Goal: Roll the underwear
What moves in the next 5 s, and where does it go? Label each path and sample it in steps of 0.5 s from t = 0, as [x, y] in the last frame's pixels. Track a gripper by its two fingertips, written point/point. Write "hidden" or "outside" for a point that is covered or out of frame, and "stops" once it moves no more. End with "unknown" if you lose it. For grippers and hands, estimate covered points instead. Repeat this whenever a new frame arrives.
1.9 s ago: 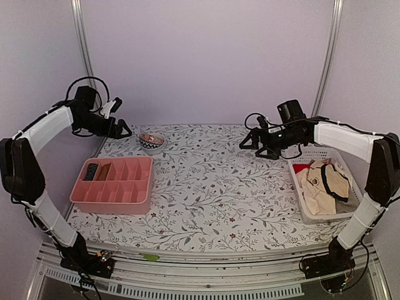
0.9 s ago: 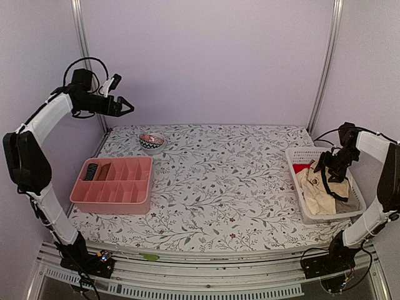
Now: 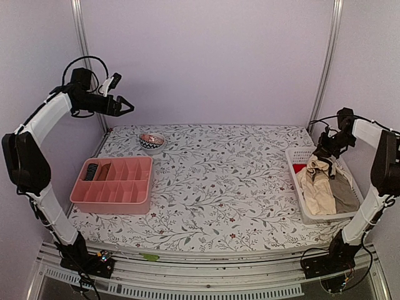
beige underwear with black trim: [322, 166] [290, 123] [219, 182] [218, 182] [215, 183] [204, 183] [194, 185] [193, 190] [193, 188] [194, 168] [202, 173]
robot's left gripper: [121, 107]/[133, 109] [120, 98]/[133, 101] [136, 113]/[144, 125] [181, 158]/[182, 167] [192, 169]/[193, 176] [193, 174]/[193, 174] [172, 182]/[172, 182] [169, 193]/[169, 193] [169, 192]/[169, 192] [160, 152]/[160, 152] [159, 146]/[159, 146]
robot's right gripper: [315, 153]/[315, 153] [291, 111]/[291, 112] [255, 140]/[262, 147] [245, 177]/[252, 180] [248, 174]/[255, 176] [251, 174]/[259, 176] [249, 171]/[256, 173] [228, 171]/[236, 172] [223, 180]/[228, 180] [240, 158]/[240, 159] [252, 152]/[252, 153]

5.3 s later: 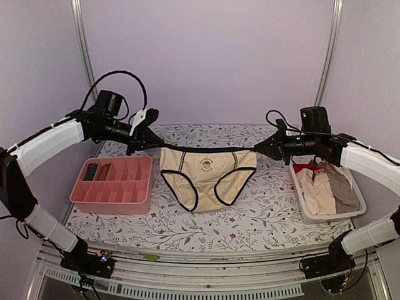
beige underwear with black trim: [207, 176] [214, 198] [212, 200] [208, 204] [209, 214] [210, 204] [208, 203] [205, 206] stops
robot's left gripper: [163, 144]/[163, 144] [163, 137]/[167, 146] [182, 189]/[183, 198] [182, 182]/[184, 190] [189, 186]/[191, 192] [213, 164]/[215, 172] [194, 150]/[197, 159] [183, 168]/[185, 174] [188, 169]/[190, 174] [190, 168]/[192, 173] [193, 170]/[195, 174]
robot's right gripper: [255, 148]/[256, 148] [252, 131]/[262, 142] [232, 179]/[236, 180] [232, 207]/[234, 207] [237, 202]/[241, 203] [241, 195]/[245, 196] [220, 209]/[224, 210] [214, 216]/[219, 217] [230, 161]/[236, 161] [229, 176]/[234, 175] [224, 178]/[227, 176]

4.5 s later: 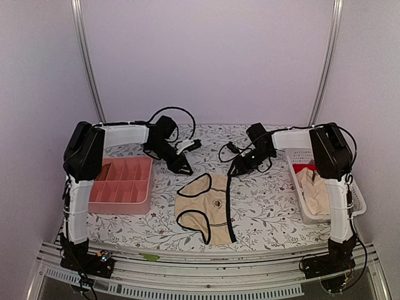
beige underwear with black trim: [206, 208] [206, 208] [206, 208] [206, 208] [207, 208] [210, 204] [212, 199] stops
robot's left gripper: [190, 169]/[192, 174] [193, 170]/[195, 175] [197, 178]/[200, 184] [194, 173]/[197, 179] [196, 176]/[198, 180] [202, 175]/[202, 175] [202, 169]/[202, 169] [200, 165]/[200, 165] [200, 165]/[203, 172] [202, 163]/[203, 170] [205, 166]/[205, 168]
robot's right gripper: [228, 176]/[234, 175] [224, 178]/[227, 176] [227, 178]/[227, 178] [229, 177]/[229, 177] [230, 177]/[230, 177] [233, 174]/[234, 174] [232, 166]/[233, 166] [235, 159]/[235, 159] [231, 169]/[231, 169] stops

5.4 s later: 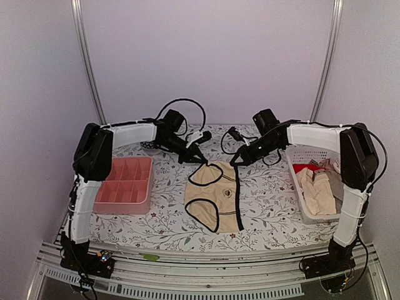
beige underwear with black trim: [214, 197] [214, 198] [215, 208] [215, 211] [217, 214] stops
robot's left gripper: [204, 162]/[204, 162] [198, 176]/[198, 176] [196, 202]/[196, 202] [196, 209]/[196, 209] [196, 215]/[196, 215] [195, 209]/[192, 218] [210, 211]/[208, 220] [222, 233]/[221, 236] [216, 236]/[215, 244] [216, 226]/[214, 236] [215, 227]/[214, 235]
robot's right gripper: [232, 164]/[232, 164] [235, 173]/[236, 173] [236, 204]/[237, 204] [236, 213]/[236, 212] [236, 220]/[236, 219] [237, 218]/[241, 216] [242, 223]/[246, 223] [248, 228]/[250, 229] [242, 222]/[247, 225] [240, 223]/[244, 226] [239, 219]/[242, 222]

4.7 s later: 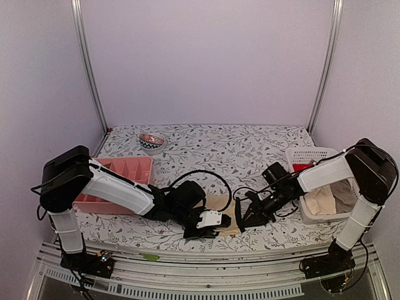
robot's left gripper: [214, 228]/[213, 236] [215, 227]/[214, 235] [217, 227]/[216, 236] [215, 225]/[215, 232] [216, 228]/[215, 231] [216, 229]/[215, 231] [218, 229]/[218, 229] [219, 231]/[219, 231] [212, 233]/[210, 242] [195, 196]/[195, 203] [195, 199]/[195, 205]
robot's right gripper: [241, 224]/[244, 226] [240, 220]/[241, 221] [241, 222]/[242, 222] [242, 221]/[242, 222] [237, 218]/[241, 221] [236, 220]/[242, 224] [237, 220]/[237, 220] [243, 225]/[243, 225] [241, 228]/[242, 229] [237, 198]/[242, 200] [220, 191]/[222, 192]

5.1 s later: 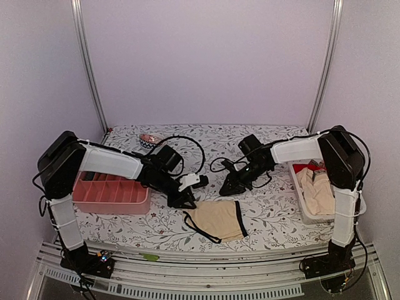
beige underwear with black trim: [215, 220] [215, 222] [210, 222] [208, 215] [204, 207] [202, 206] [202, 206] [202, 206] [203, 208] [205, 217] [204, 216]
robot's left gripper: [194, 201]/[194, 207] [183, 208]/[184, 216] [183, 192]/[183, 201] [180, 201]/[179, 208] [177, 179]/[177, 188] [193, 196]/[191, 209] [203, 219]/[200, 230] [202, 220]/[199, 229] [201, 227]/[200, 227] [201, 226]/[201, 226] [201, 216]/[201, 216]
robot's right gripper: [220, 194]/[222, 195] [237, 201]/[241, 202] [218, 183]/[222, 183] [221, 213]/[224, 213] [218, 196]/[223, 197] [226, 198]/[231, 192] [223, 230]/[226, 218] [226, 227]/[229, 215] [232, 212]/[236, 202] [231, 201]/[235, 196] [228, 186]/[231, 185]

